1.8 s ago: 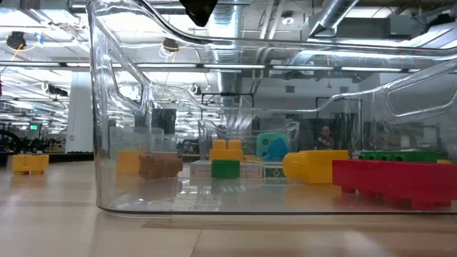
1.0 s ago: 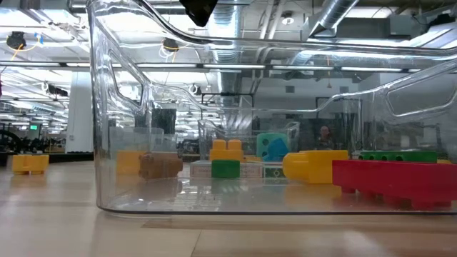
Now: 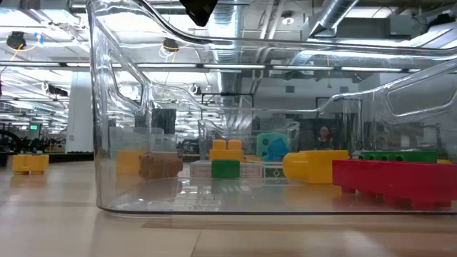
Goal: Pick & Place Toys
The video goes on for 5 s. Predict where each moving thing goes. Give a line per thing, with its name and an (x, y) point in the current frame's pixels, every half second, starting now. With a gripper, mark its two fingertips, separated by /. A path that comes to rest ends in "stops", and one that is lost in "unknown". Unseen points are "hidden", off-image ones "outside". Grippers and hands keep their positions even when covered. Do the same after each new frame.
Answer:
teal foam die: hidden hidden hidden hidden hidden hidden hidden (274, 18) (260, 84) (249, 107) (240, 137)
robot's left gripper: outside outside outside outside outside outside (204, 31)/(189, 7) (191, 53)/(177, 32) (195, 51)/(182, 31) (197, 51)/(184, 31) (202, 46)/(190, 25)
robot's right gripper: outside outside outside outside outside outside outside (264, 2)/(269, 11) (255, 75)/(262, 79) (245, 89)/(255, 94) (242, 86)/(252, 91)

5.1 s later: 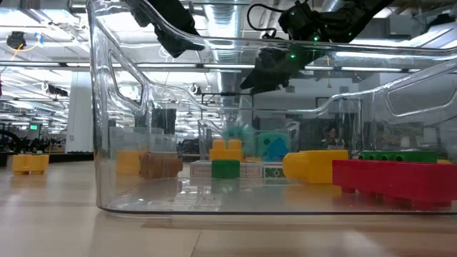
small yellow block: (30, 164) (30, 164) (30, 164) (30, 164) (30, 164) (30, 164) (30, 164) (44, 152) (107, 169) (114, 171) (114, 171)
robot's left gripper: (202, 46)/(190, 25) (202, 45)/(190, 25) (209, 37)/(197, 15) outside outside (154, 58)/(149, 53) (82, 93)/(66, 88) (28, 170)/(11, 178) (40, 174)/(20, 181) (52, 172)/(29, 174) (57, 175)/(17, 168)
robot's right gripper: (242, 86)/(252, 91) (242, 86)/(252, 91) (238, 73)/(246, 81) outside/(265, 11) outside outside outside outside outside outside outside

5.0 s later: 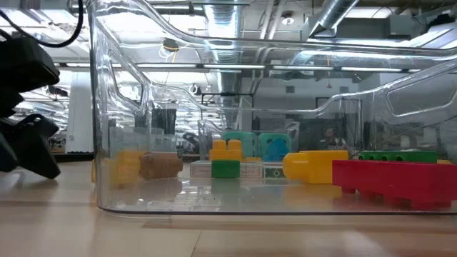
small yellow block: (114, 171) (114, 171) (114, 171) (119, 170) (125, 169) (128, 167) (117, 113) (102, 46) (132, 20) (161, 30) (169, 45)
robot's left gripper: (59, 176)/(19, 170) (94, 185)/(58, 195) (110, 182)/(82, 194) (137, 176)/(119, 186) (138, 179)/(126, 185) (135, 182)/(124, 188) (123, 175)/(110, 181) (103, 68)/(81, 54) (154, 42)/(146, 26) (183, 55)/(175, 38) (185, 58)/(176, 40)

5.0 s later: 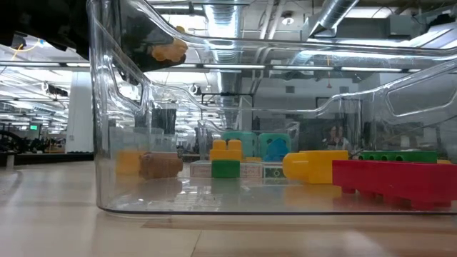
small yellow block: (170, 46) (168, 45) (168, 45) (167, 48) (192, 149) (195, 163) stops
robot's left gripper: (185, 58)/(176, 40) (184, 58)/(173, 38) (184, 58)/(174, 38) (184, 58)/(173, 39) (186, 71)/(167, 46) (159, 46)/(131, 23) (139, 94)/(122, 86) (148, 127)/(134, 127) (138, 146)/(125, 147) (139, 150)/(125, 149) (142, 164)/(133, 169)

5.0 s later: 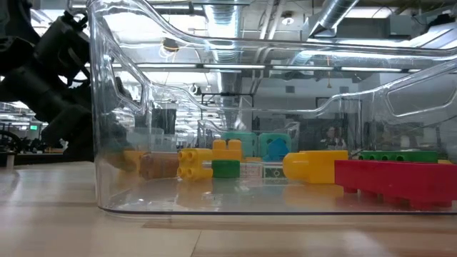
small yellow block: (195, 163) (195, 163) (195, 163) (195, 163) (195, 163) (195, 163) (195, 163) (190, 154) (178, 151) (170, 168) (170, 168)
large yellow block: (134, 163) (141, 160) (156, 141) (166, 87) (172, 36) (193, 24) (192, 26) (202, 74) (246, 157) (288, 175) (288, 175)
robot's left gripper: (142, 165)/(133, 169) (145, 160)/(140, 163) (155, 141)/(154, 143) (164, 91)/(161, 77) (172, 49)/(154, 15) (197, 47)/(177, 10) (197, 45)/(177, 7) (197, 46)/(176, 7) (199, 49)/(173, 1) (183, 37)/(175, 17) (139, 123)/(145, 121)

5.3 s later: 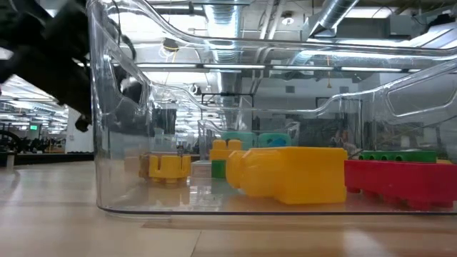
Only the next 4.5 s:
robot's left gripper: (150, 134)/(150, 134) (151, 157)/(151, 157) (150, 160)/(150, 160) (141, 164)/(141, 164) (130, 153)/(130, 153) (129, 150)/(129, 150) (127, 155)/(127, 155) (123, 161)/(123, 161) (121, 161)/(121, 161) (123, 155)/(123, 155)

